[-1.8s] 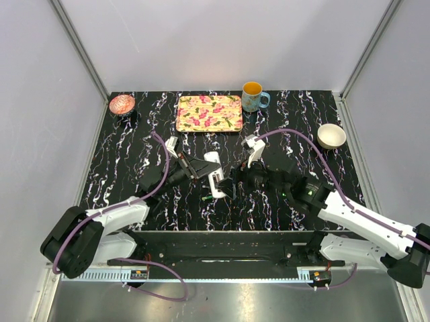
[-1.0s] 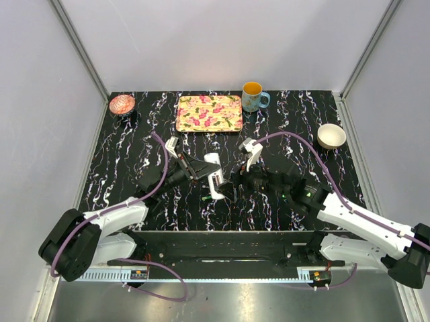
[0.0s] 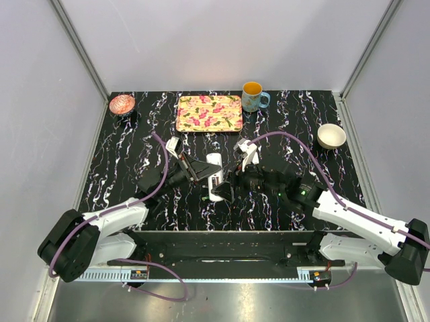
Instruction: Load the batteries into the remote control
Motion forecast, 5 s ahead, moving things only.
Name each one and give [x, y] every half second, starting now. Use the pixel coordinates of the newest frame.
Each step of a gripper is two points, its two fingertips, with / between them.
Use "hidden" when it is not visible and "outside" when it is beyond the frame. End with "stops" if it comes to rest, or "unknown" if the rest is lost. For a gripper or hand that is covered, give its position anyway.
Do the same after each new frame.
robot's right gripper: [214, 190]/[223, 181] [213, 189]/[221, 181] [212, 188]/[219, 182] [211, 189]/[219, 182] [212, 188]/[221, 181] [218, 195]/[226, 186] [215, 195]/[224, 186] [211, 189]/[218, 182] [208, 189]/[214, 184] stops

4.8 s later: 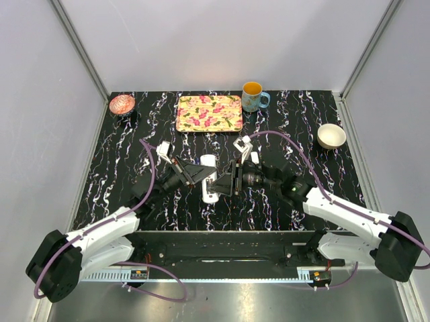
white remote control: [209, 178] [209, 180] [208, 180] [202, 180] [202, 182] [203, 185] [199, 185] [193, 183] [186, 181] stops
robot's left gripper: [215, 168]/[215, 168] [215, 169]/[215, 169] [213, 169]/[213, 169] [206, 170]/[207, 170] [207, 172]/[207, 172] [208, 175]/[208, 174] [208, 178]/[209, 177] [195, 174]/[196, 173] [189, 171]/[190, 170] [188, 168]/[189, 167] [189, 167]/[190, 167]
robot's right gripper: [209, 188]/[212, 185] [207, 189]/[212, 186] [210, 188]/[217, 183] [209, 186]/[217, 183] [204, 188]/[206, 188] [207, 191]/[207, 191] [209, 193]/[209, 193] [213, 181]/[221, 178] [216, 191]/[232, 188] [208, 196]/[223, 192] [202, 198]/[217, 194]

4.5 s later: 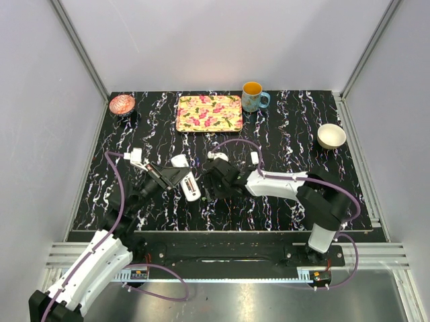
green battery: [208, 198] hidden hidden hidden hidden hidden hidden hidden [236, 175] hidden [236, 173]
robot's right gripper: [208, 197]/[223, 192] [202, 198]/[216, 193] [202, 197]/[215, 193] [205, 197]/[214, 193] [209, 197]/[217, 194] [231, 190]/[239, 187] [235, 173]/[243, 171] [230, 174]/[244, 170] [233, 167]/[246, 169] [233, 175]/[241, 181] [235, 172]/[241, 179]

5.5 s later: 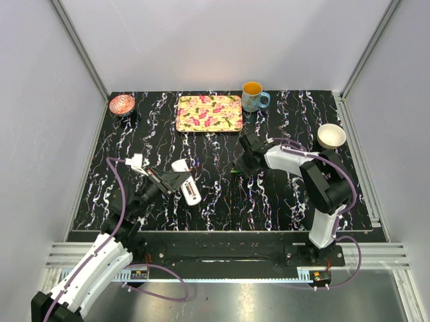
robot's right gripper: [235, 167]/[240, 174] [233, 167]/[238, 173] [234, 168]/[240, 173] [234, 166]/[254, 171] [240, 163]/[244, 163] [228, 168]/[240, 166] [229, 172]/[245, 169] [230, 170]/[243, 169] [233, 169]/[241, 169] [233, 171]/[241, 168] [242, 186]/[246, 179]

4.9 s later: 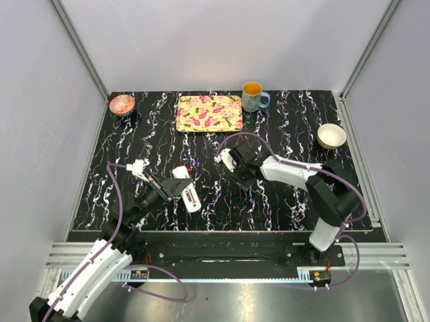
green battery: hidden hidden hidden hidden [227, 174] [227, 174] [227, 174] [224, 172] [221, 169] [216, 165] [211, 161]
robot's right gripper: [243, 185]/[248, 178] [232, 183]/[236, 175] [231, 184]/[235, 175] [231, 183]/[238, 172] [229, 165]/[241, 160] [221, 150]/[237, 158] [228, 157]/[236, 165] [230, 170]/[237, 176] [229, 171]/[237, 177] [222, 156]/[231, 163] [216, 155]/[225, 161]

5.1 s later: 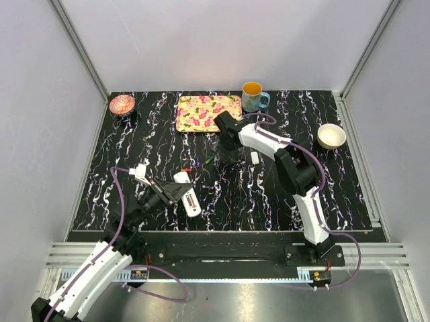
green battery: [210, 160] [207, 158] [207, 158] [207, 158] [208, 158] [215, 161] [233, 171] [249, 183] stops
robot's right gripper: [216, 155]/[225, 161] [208, 149]/[218, 156] [208, 152]/[219, 158] [209, 155]/[219, 160] [208, 157]/[215, 161] [212, 160]/[212, 160] [244, 177]/[244, 177] [249, 185]/[254, 184] [248, 184]/[255, 183] [247, 182]/[252, 181] [249, 180]/[249, 180]

